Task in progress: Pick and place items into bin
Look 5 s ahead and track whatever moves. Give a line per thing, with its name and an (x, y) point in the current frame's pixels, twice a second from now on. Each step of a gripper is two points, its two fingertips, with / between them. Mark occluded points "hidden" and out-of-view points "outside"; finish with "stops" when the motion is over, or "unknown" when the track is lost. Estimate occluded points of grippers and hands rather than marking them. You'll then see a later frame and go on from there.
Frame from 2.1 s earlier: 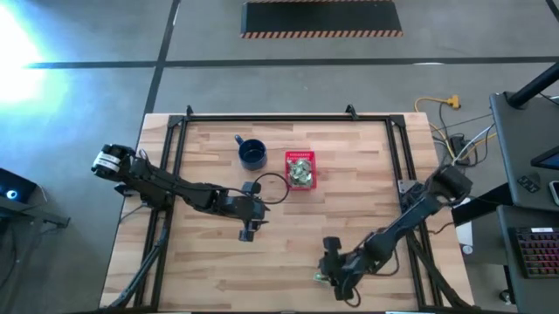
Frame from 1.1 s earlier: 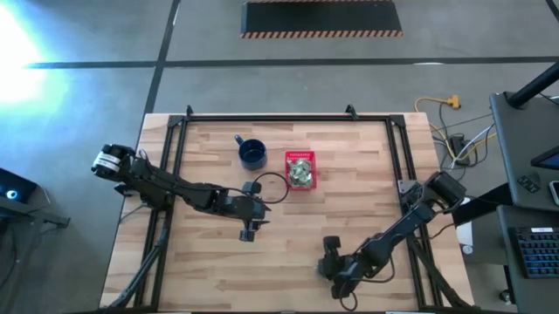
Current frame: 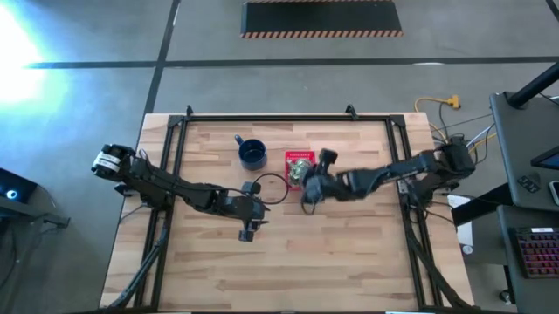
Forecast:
robot's left gripper: (270, 211)/(269, 220) (270, 211)/(268, 220) (269, 211)/(268, 220) (274, 210)/(273, 220) (279, 174)/(280, 185) (263, 159)/(265, 169) (230, 167)/(232, 177) (223, 169)/(225, 179) (222, 169)/(224, 179) (220, 168)/(221, 178) (217, 167)/(218, 177)
robot's right gripper: (305, 169)/(306, 169) (309, 156)/(309, 156) (305, 159)/(306, 157) (299, 170)/(301, 162) (322, 175)/(321, 165) (348, 177)/(348, 168) (350, 179)/(350, 170) (347, 185)/(347, 176) (348, 193)/(347, 185) (355, 199)/(353, 190) (361, 197)/(359, 188)

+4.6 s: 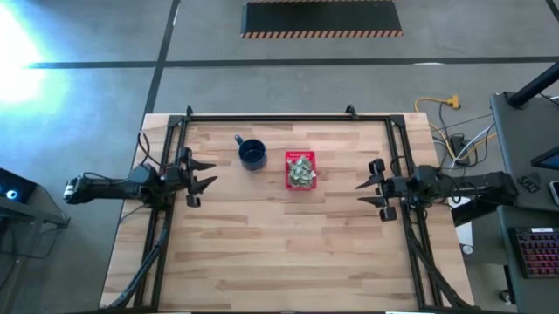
robot's left gripper: (219, 168)/(221, 178) (217, 167)/(219, 177) (217, 167)/(218, 177) (221, 172)/(222, 181) (224, 175)/(225, 184) (224, 175)/(225, 184) (222, 180)/(222, 190) stops

